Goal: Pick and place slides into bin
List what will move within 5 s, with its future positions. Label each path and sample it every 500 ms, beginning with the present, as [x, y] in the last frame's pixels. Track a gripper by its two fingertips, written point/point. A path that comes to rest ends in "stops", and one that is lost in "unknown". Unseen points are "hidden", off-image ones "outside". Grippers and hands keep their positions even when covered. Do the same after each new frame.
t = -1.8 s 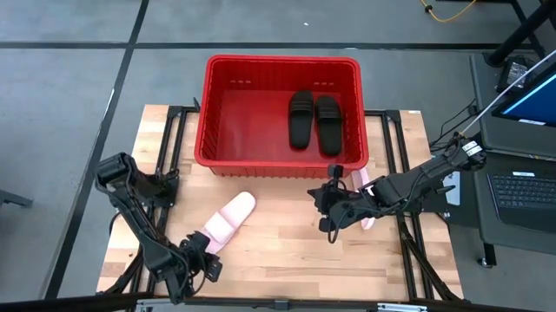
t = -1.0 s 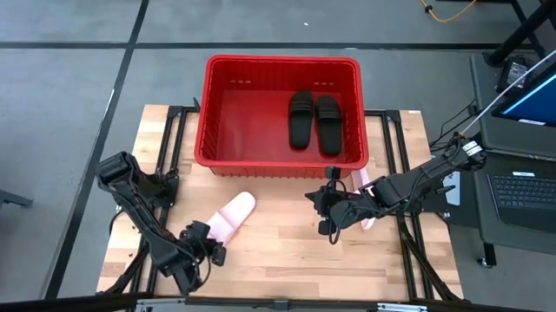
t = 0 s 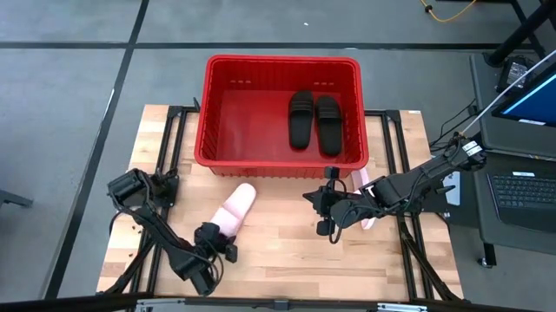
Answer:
pink slide sandal: [231, 215] [236, 216] [244, 232] [256, 227] [261, 209] [275, 203] [286, 206] [290, 208] [289, 206] [291, 198] [292, 190]
robot's left gripper: [230, 234]/[236, 237] [237, 233]/[238, 233] [244, 251]/[244, 251] [250, 251]/[250, 251] [252, 230]/[252, 230] [259, 227]/[259, 227] [264, 226]/[264, 227] [266, 228]/[266, 228] [269, 232]/[269, 232] [270, 227]/[270, 227] [269, 204]/[269, 204]
robot's right gripper: [303, 196]/[303, 196] [301, 197]/[301, 196] [300, 197]/[300, 196] [296, 206]/[296, 205] [300, 220]/[300, 220] [296, 213]/[295, 207] [291, 218]/[289, 210] [286, 214]/[283, 209] [284, 211]/[281, 206] [282, 207]/[281, 206] [287, 196]/[286, 196]

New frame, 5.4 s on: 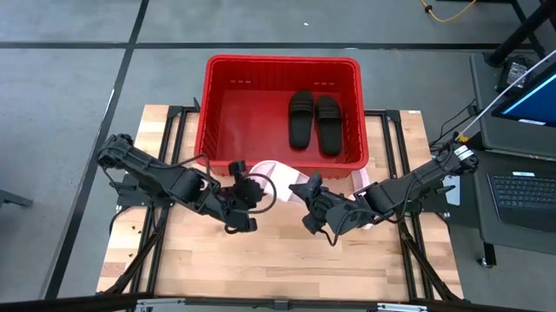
pink slide sandal: [288, 185] [295, 185] [289, 171] [277, 140] [266, 109] [264, 97] [267, 93] [269, 101] [270, 110] [272, 113] [275, 116]
robot's left gripper: [266, 190]/[266, 191] [262, 184]/[263, 188] [256, 168]/[258, 176] [236, 150]/[240, 159] [223, 137]/[226, 145] [217, 133]/[220, 141] stops
robot's right gripper: [291, 192]/[291, 192] [294, 182]/[294, 181] [296, 163]/[296, 163] [297, 128]/[297, 127] [277, 99]/[278, 99] [271, 82]/[272, 82] [275, 75]/[276, 75] [274, 89]/[274, 88] [273, 98]/[274, 98] [280, 102]/[280, 102] [279, 105]/[279, 104]

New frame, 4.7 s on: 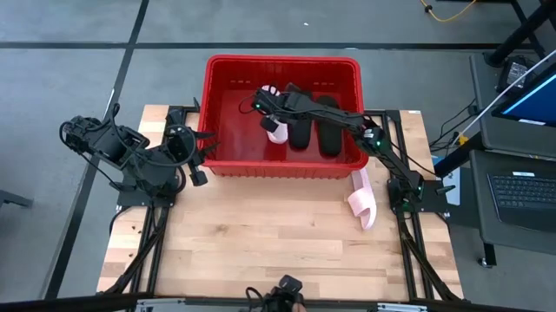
robot's left gripper: [217, 135]/[220, 142] [217, 135]/[220, 142] [217, 135]/[220, 142] [217, 135]/[220, 142] [217, 139]/[219, 146] [217, 139]/[219, 146] [217, 139]/[219, 146] [218, 142]/[220, 149] stops
robot's right gripper: [279, 104]/[279, 103] [280, 106]/[280, 106] [281, 106]/[281, 105] [281, 107]/[281, 105] [277, 108]/[281, 103] [277, 107]/[280, 102] [275, 107]/[279, 102] [284, 98]/[288, 93] [304, 112]/[304, 112] [318, 172]/[318, 172] [338, 226]/[338, 226]

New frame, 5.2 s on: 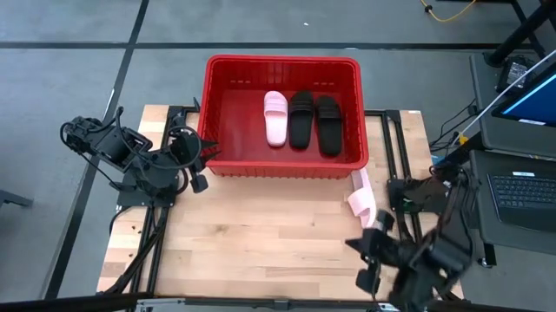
robot's left gripper: [219, 144]/[222, 151] [219, 145]/[222, 151] [220, 150]/[222, 156] [220, 149]/[222, 156] [220, 149]/[222, 156] [220, 149]/[222, 156] [220, 149]/[222, 156] [221, 157]/[222, 164] stops
robot's right gripper: [347, 243]/[347, 243] [344, 251]/[344, 251] [348, 228]/[349, 228] [345, 225]/[350, 224] [350, 219]/[356, 218] [351, 223]/[356, 221] [344, 229]/[349, 228] [352, 219]/[356, 218] [354, 222]/[358, 222] [353, 219]/[363, 218] [351, 209]/[361, 209]

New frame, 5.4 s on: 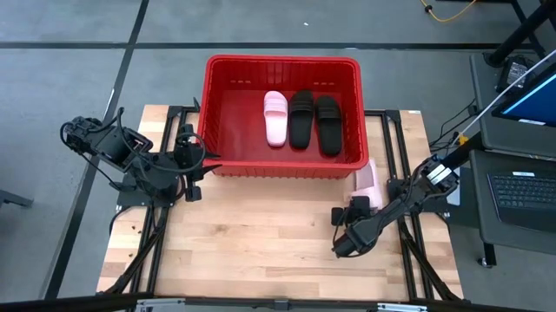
pink slide sandal: [367, 187] [368, 195] [368, 202] [357, 210] [329, 220] [302, 228] [283, 234] [275, 236] [270, 237] [268, 236] [264, 235]
robot's left gripper: [221, 158]/[222, 165] [221, 158]/[222, 165] [221, 158]/[222, 165] [221, 158]/[221, 165] [230, 168]/[230, 175] [259, 197]/[256, 202] [271, 220]/[267, 225] [266, 228]/[262, 231] [277, 225]/[273, 227] [272, 234]/[269, 236] [273, 236]/[269, 238]
robot's right gripper: [350, 208]/[358, 208] [354, 208]/[355, 208] [357, 217]/[358, 217] [350, 242]/[351, 242] [336, 256]/[336, 256] [311, 260]/[311, 259] [297, 263]/[297, 262] [286, 260]/[286, 260] [282, 261]/[282, 261] stops

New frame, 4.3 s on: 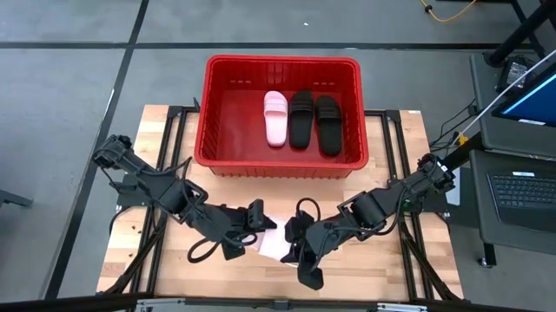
pink slide sandal: [270, 237] [264, 235] [263, 234] [263, 234] [263, 232] [263, 229] [262, 214] [259, 184] [256, 154] [252, 130] [241, 104]
robot's left gripper: [275, 227]/[272, 229] [271, 237]/[267, 239] [272, 239]/[270, 240] [270, 238]/[270, 239] [271, 232]/[271, 232] [267, 225]/[267, 225] [260, 213]/[260, 213] [256, 181]/[256, 181] [254, 147]/[254, 147] [249, 121]/[249, 121] [236, 89]/[236, 89]
robot's right gripper: [282, 261]/[282, 261] [281, 262]/[281, 261] [280, 262]/[280, 261] [280, 262]/[280, 261] [276, 256]/[277, 250] [278, 253]/[280, 242] [284, 241]/[287, 231] [291, 234]/[291, 233] [296, 220]/[296, 220] [287, 178]/[288, 177] [285, 137]/[285, 136]

